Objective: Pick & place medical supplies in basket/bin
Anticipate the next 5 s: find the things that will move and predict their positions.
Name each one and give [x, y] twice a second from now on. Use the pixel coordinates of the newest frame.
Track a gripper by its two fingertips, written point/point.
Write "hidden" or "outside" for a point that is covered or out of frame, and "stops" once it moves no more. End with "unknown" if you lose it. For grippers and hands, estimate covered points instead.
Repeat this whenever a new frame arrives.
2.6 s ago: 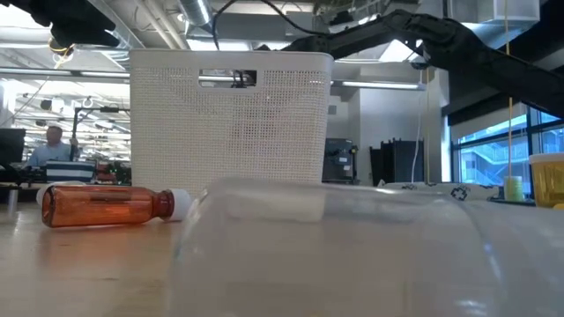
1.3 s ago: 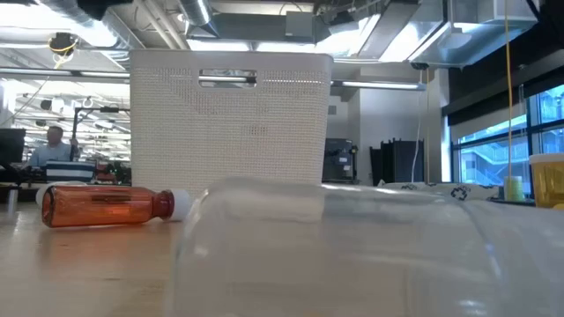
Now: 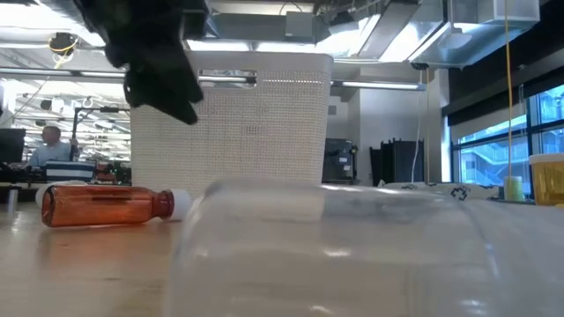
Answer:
amber medicine bottle with white cap: [115, 205] [115, 205] [115, 205] [115, 205] [115, 205] [105, 204] [98, 203] [139, 59] hidden hidden hidden
robot's left gripper: [195, 124]/[198, 104] [211, 112]/[214, 87] [192, 131]/[209, 97] [175, 166]/[194, 143] [158, 217]/[178, 209] [157, 217]/[165, 214] [153, 219]/[157, 215] [222, 65]/[218, 31] outside outside outside

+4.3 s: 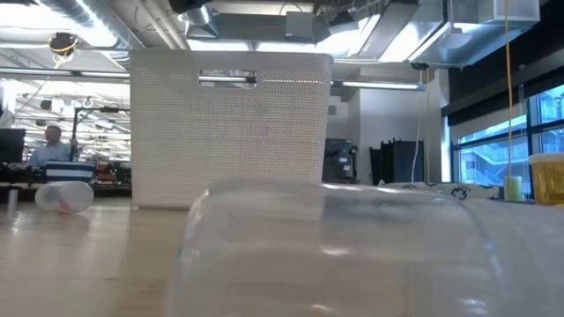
robot's left gripper: outside outside outside outside outside outside [200, 7]/outside [201, 13]/outside [201, 13]/outside [198, 20]/[195, 0] [195, 26]/[192, 6]
robot's right gripper: outside outside outside outside outside [250, 58]/[255, 62] [254, 144]/[258, 144] [254, 155]/[259, 154] [238, 145]/[246, 145] [231, 107]/[241, 110] [220, 60]/[232, 70]

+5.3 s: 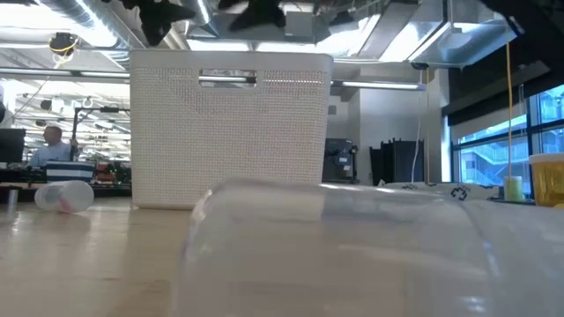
small translucent vial with pink contents: [64, 196] [64, 196] [64, 196] [64, 196] [64, 196] [64, 179] [61, 135] [59, 91] [58, 64] hidden hidden
robot's left gripper: [195, 13]/outside [169, 14]/outside [87, 106]/[57, 104] [55, 142]/[22, 143] [68, 151]/[18, 160] [81, 162]/[33, 177] [69, 198]/[33, 215] [52, 195]/[25, 202] outside [228, 52]/[230, 45] [226, 151]/[227, 151]
robot's right gripper: outside/[230, 19] outside outside outside outside/[350, 1] outside/[344, 3] outside/[343, 6] outside/[366, 11] outside/[384, 10] [353, 14]/[359, 34] [347, 19]/[357, 38]

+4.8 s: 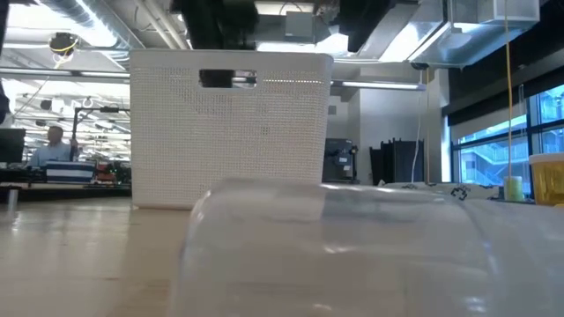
yellow pill bottle with white lid: [551, 180] [551, 180] [551, 180] [551, 180] [551, 180] [551, 180] [551, 180] [530, 153] [446, 47] hidden [231, 37]
robot's left gripper: [229, 119]/[231, 118] [221, 176]/[221, 177] [217, 181]/[218, 182] [218, 172]/[221, 173] [225, 90]/[231, 81] [206, 7]/outside outside outside outside outside outside
robot's right gripper: [347, 20]/[356, 38] [347, 18]/[361, 37] outside/[435, 16] outside/[531, 9] outside outside outside outside outside outside [216, 55]/[227, 71]

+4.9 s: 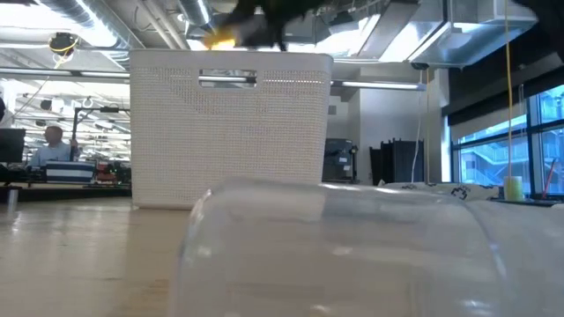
robot's right gripper: [219, 25]/[231, 43] [221, 128]/[235, 140] [222, 148]/[236, 158] [218, 145]/[233, 158] [200, 88]/[214, 109] [207, 25]/[223, 50] outside outside outside outside outside

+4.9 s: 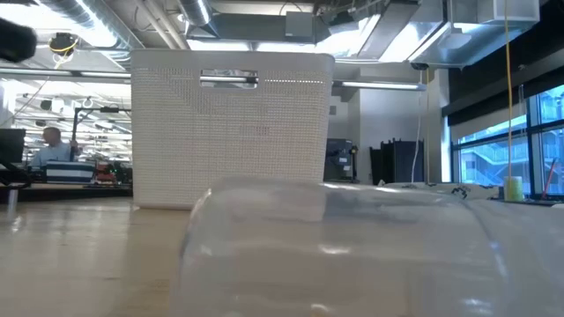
whitish plastic container: hidden hidden hidden hidden hidden hidden [28, 7] hidden [240, 77] hidden hidden
robot's left gripper: outside outside outside outside outside outside [79, 16]/outside [228, 3]/outside [251, 106]/[252, 103] [246, 168]/[247, 167] [243, 180]/[245, 180]
robot's right gripper: outside outside outside outside outside outside outside outside/[319, 5] outside outside outside

